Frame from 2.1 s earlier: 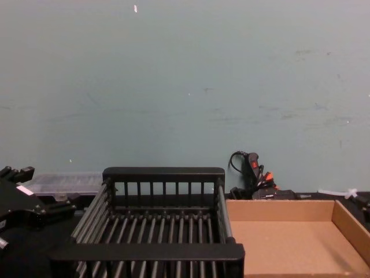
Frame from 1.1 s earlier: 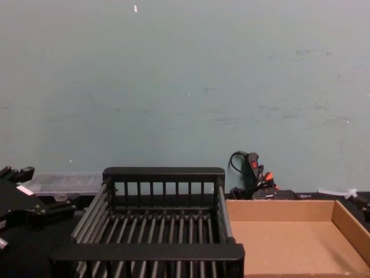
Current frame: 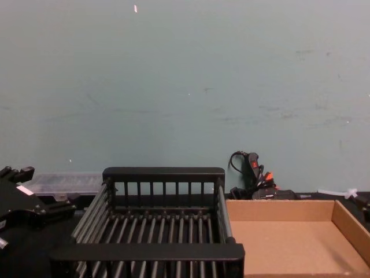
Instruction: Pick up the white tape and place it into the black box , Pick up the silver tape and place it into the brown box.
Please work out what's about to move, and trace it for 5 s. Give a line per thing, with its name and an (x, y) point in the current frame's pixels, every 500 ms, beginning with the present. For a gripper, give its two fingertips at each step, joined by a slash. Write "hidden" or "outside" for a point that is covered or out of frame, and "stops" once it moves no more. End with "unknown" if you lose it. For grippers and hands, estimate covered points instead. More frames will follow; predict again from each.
right gripper: (353, 201)/(369, 194) (353, 201)/(369, 194) (353, 201)/(369, 194) (354, 201)/(369, 194) (355, 201)/(369, 194) (359, 203)/(369, 196) (362, 219)/(369, 211) (364, 265)/(369, 258) outside outside outside

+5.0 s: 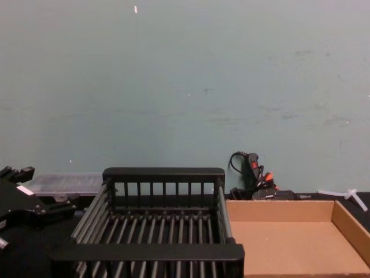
silver tape roll: hidden hidden hidden hidden hidden hidden hidden hidden (342, 273) (333, 227) (315, 206)
right gripper: outside outside outside outside outside outside outside outside (348, 259)/(358, 251) (339, 211)/(349, 204) (321, 192)/(330, 186)

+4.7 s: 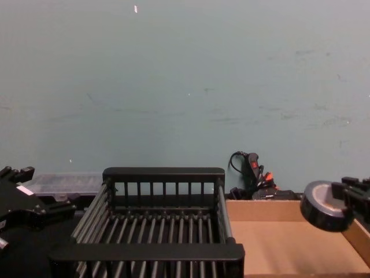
silver tape roll: (327, 206) (308, 206) (292, 209) (292, 223) (293, 226) (294, 235) (295, 242) stops
right gripper: (334, 191)/(343, 185) (312, 192)/(322, 187) (295, 197)/(305, 192) (295, 211)/(304, 206) (294, 211)/(305, 205) (288, 212)/(310, 203) (281, 214)/(317, 200) (279, 214)/(319, 198) (282, 202)/(322, 186) (289, 207)/(329, 186) (297, 251)/(335, 222)

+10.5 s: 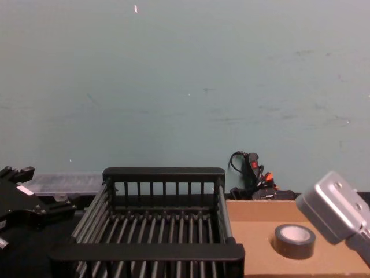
white tape roll: hidden hidden hidden hidden hidden (224, 260) (217, 222) (192, 208) (171, 204) (168, 224) (169, 246)
right gripper: outside outside outside outside outside (240, 244)/(247, 236) (229, 199)/(234, 192) (205, 190)/(210, 185) (185, 189)/(190, 185) (178, 196)/(190, 190) (173, 199)/(194, 187)

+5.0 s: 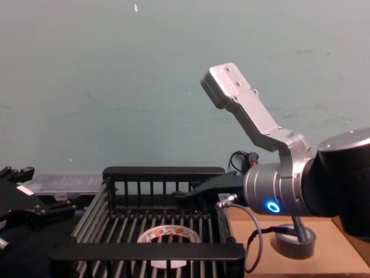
right gripper: (173, 199)/(194, 187) (169, 200)/(199, 184) (187, 188)/(224, 169) (230, 170)/(272, 152) (275, 189)/(319, 172) (319, 209)/(365, 192) stops

